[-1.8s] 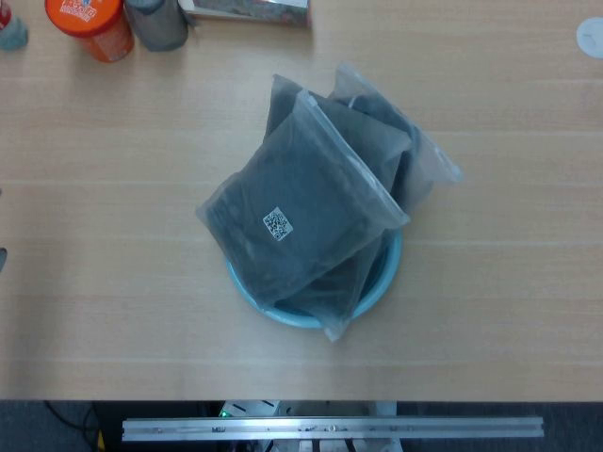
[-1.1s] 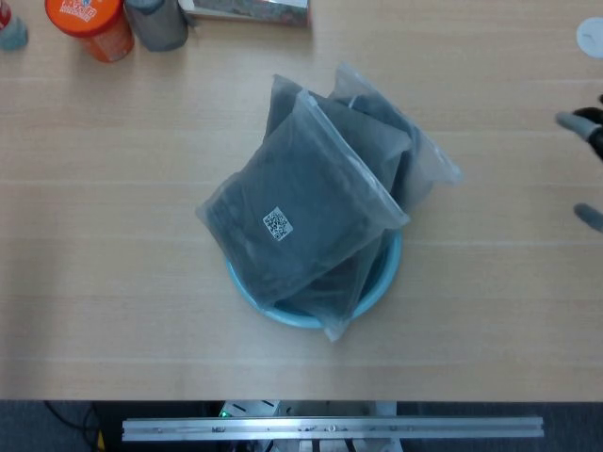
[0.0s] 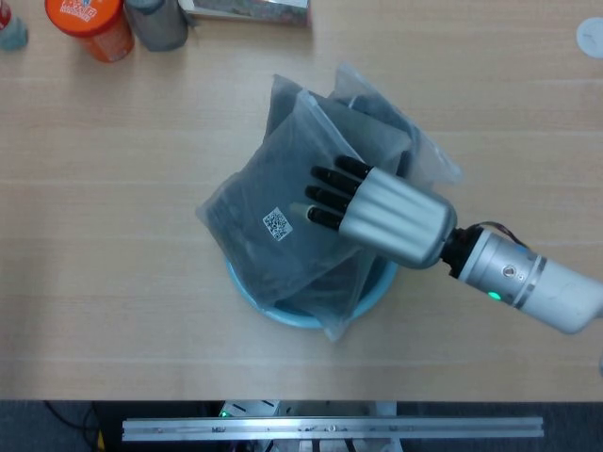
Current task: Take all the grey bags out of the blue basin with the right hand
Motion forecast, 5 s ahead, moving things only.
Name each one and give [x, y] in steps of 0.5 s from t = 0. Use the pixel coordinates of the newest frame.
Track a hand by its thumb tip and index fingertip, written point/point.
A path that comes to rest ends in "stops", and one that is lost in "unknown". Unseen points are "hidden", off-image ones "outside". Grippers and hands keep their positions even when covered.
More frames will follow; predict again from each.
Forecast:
flat grey bag: [300, 200] [292, 198] [286, 180] [296, 142] [380, 56] [432, 12] [441, 17] [429, 75] [439, 121] stops
blue basin: [313, 241] [313, 241] [309, 235] [306, 231] stops
right robot hand: [339, 237]/[292, 207] [303, 231]/[257, 207] [294, 208]/[258, 197] [305, 165]/[276, 159] [419, 73]/[393, 52] [481, 22]/[460, 2] [466, 23]/[446, 0] [443, 56]/[400, 0] [400, 102]/[336, 20] [406, 146]/[350, 90] [359, 160]/[309, 124]

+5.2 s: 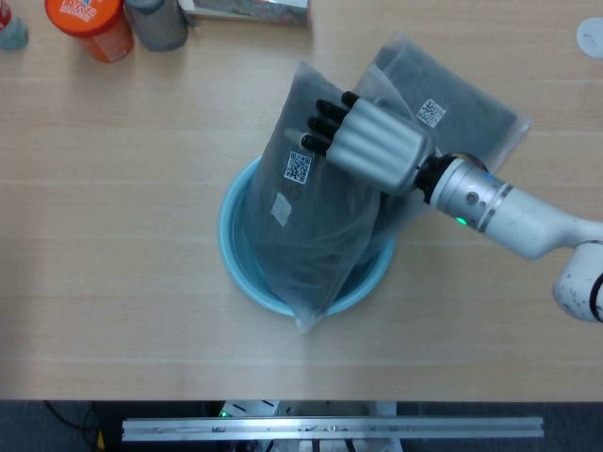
long grey bag with white sticker: [319, 191] [316, 174] [351, 99] [390, 32] [357, 46] [351, 75] [360, 83] stops
grey bag with dark navy contents: [370, 183] [373, 184] [373, 184] [373, 184] [373, 184] [372, 186] [371, 188] [371, 188] [371, 188] [361, 190] [382, 165]
blue basin: [306, 231] [303, 211] stops
right robot hand: [334, 162]/[287, 134] [332, 151]/[307, 141] [413, 64]/[384, 42] [485, 16]/[465, 5] [416, 21]/[395, 0] [394, 61]/[344, 0] [419, 99]/[358, 9] [443, 193]/[387, 138] [400, 205]/[355, 169] [384, 191]/[364, 186] [422, 159]/[399, 143]

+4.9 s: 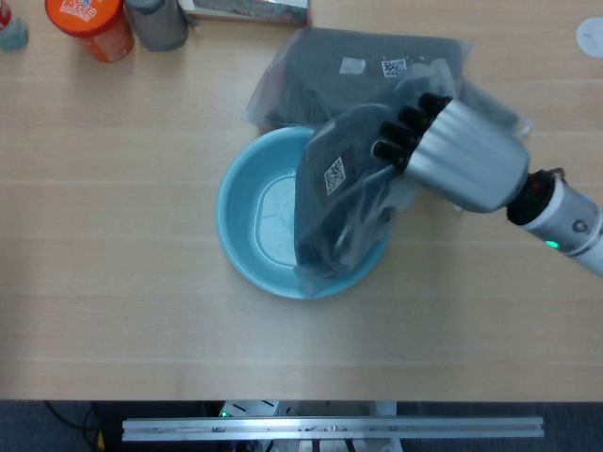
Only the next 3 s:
grey bag with dark navy contents: [369, 173] [431, 132] [484, 150] [511, 205] [501, 199] [518, 208] [561, 240]
right robot hand: [403, 169]/[380, 156] [497, 115]/[476, 92] [567, 130]/[548, 105] [577, 167]/[557, 143] [541, 139]/[502, 79] [548, 111]/[510, 23] [599, 108]/[583, 20]

